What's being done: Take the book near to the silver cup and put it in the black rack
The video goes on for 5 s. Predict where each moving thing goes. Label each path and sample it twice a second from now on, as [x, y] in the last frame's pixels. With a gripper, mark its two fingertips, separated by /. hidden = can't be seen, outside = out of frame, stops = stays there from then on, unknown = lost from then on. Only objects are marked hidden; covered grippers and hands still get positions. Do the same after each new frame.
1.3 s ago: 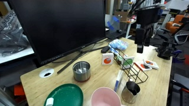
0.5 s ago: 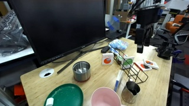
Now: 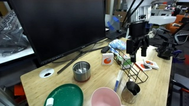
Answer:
gripper: [143, 56]/[134, 62] [141, 58]/[130, 64] [139, 59]/[126, 62] [135, 60]/[120, 61] [135, 60]/[120, 61] [129, 67]/[113, 64] [128, 68]/[113, 65] [130, 75]/[115, 73] [129, 79]/[113, 76] stops

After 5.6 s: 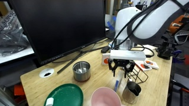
small white and blue book: [119, 81] [120, 81] [120, 78] [119, 75] [125, 66] [133, 57] [139, 55] [141, 55] [140, 55] [140, 55] [138, 57]
gripper: [124, 77]/[114, 75] [121, 76]/[118, 76] [120, 74]/[118, 74] [119, 70]/[117, 70] [127, 58]/[125, 58] [136, 53]/[133, 51] [145, 51]/[142, 50] [145, 51]/[142, 50] [146, 50]/[143, 49] [144, 52]/[142, 51] [142, 54]/[140, 53]

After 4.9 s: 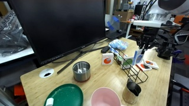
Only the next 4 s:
small white and blue book: [138, 57] [136, 58] [134, 60] [132, 63] [132, 65] [131, 67] [130, 67] [131, 68] [131, 69]
gripper: [142, 54]/[140, 53] [139, 55]/[137, 54] [137, 57]/[135, 56] [135, 60]/[134, 59] [135, 63]/[134, 62] [135, 63]/[133, 63] [137, 64]/[130, 61] [139, 64]/[129, 60] [140, 59]/[129, 54]

